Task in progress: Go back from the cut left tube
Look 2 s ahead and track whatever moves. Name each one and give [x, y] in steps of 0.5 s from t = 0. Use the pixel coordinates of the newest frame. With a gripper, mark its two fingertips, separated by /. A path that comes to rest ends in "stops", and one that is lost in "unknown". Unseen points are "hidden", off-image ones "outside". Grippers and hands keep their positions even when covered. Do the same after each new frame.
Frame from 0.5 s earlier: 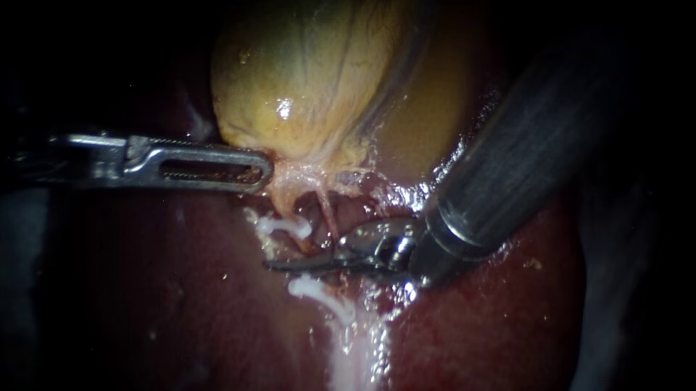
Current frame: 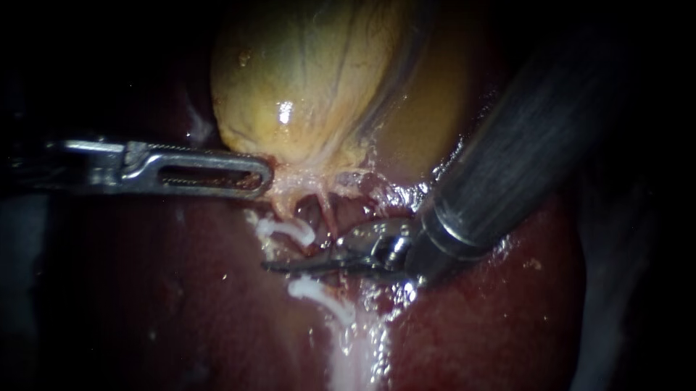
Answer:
right gripper (curved scissors): [262, 264]/[263, 267] [289, 258]/[294, 280] [316, 251]/[326, 293] [373, 233]/[373, 288] [410, 209]/[419, 266]

